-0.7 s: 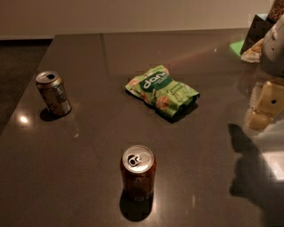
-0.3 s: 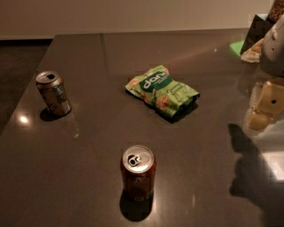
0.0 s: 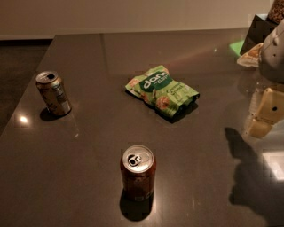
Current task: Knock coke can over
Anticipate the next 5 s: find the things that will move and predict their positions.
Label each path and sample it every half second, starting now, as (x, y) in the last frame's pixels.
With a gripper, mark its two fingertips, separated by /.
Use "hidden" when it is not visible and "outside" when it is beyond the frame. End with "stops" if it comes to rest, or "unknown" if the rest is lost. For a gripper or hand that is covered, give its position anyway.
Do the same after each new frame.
red coke can: (138, 173) (138, 173) (138, 173) (138, 173) (138, 173) (138, 173) (141, 165) (146, 153) (150, 141) (156, 135) (167, 135)
robot gripper: (237, 62)/(246, 138) (216, 77)/(231, 165) (192, 94)/(209, 191) (165, 112)/(183, 218) (144, 122)/(156, 225) (136, 126)/(142, 213) (137, 125)/(140, 196) (142, 121)/(144, 177) (147, 117)/(149, 159) (152, 112)/(155, 153) (163, 113)/(167, 151)

